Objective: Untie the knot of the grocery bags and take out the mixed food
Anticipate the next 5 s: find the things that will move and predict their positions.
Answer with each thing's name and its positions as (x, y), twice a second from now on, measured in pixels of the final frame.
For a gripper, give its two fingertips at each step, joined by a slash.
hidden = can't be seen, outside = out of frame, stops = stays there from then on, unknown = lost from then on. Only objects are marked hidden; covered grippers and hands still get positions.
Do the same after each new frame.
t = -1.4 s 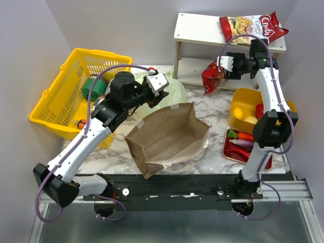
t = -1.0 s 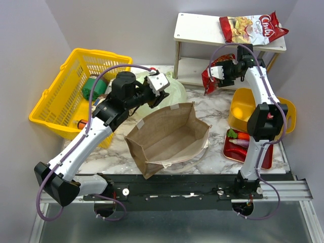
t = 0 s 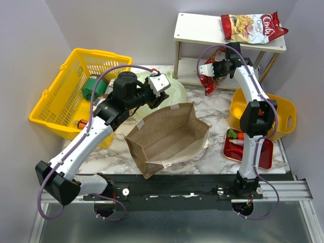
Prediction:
small red snack bag: (213, 71) (210, 64) (213, 68) (218, 71) (209, 63) (209, 64) (209, 67) (210, 68) (211, 68) (228, 68) (235, 66)
robot's left gripper: (165, 88)/(169, 95) (166, 90)/(171, 97) (166, 91)/(171, 99) (165, 94)/(170, 102) (165, 95)/(169, 103) (164, 95)/(168, 103) (163, 96)/(168, 104) (160, 100)/(165, 108) stops
robot's right gripper: (213, 71)/(213, 71) (211, 59)/(211, 59) (213, 70)/(213, 70) (218, 74)/(218, 74) (210, 57)/(210, 57) (208, 71)/(208, 71) (218, 82)/(221, 76) (210, 88)/(213, 82) (191, 73)/(193, 69) (215, 71)/(217, 67) (225, 75)/(228, 68)

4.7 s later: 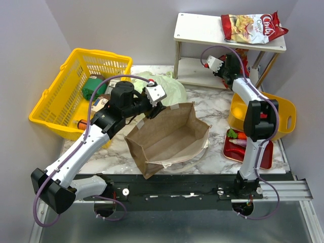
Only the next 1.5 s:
robot's left gripper: (162, 98)/(167, 107) (162, 98)/(167, 107) (159, 93)/(167, 109) (152, 94)/(160, 112)
robot's right gripper: (225, 74)/(228, 69) (223, 75)/(227, 68) (208, 78)/(221, 64) (221, 77)/(241, 70)

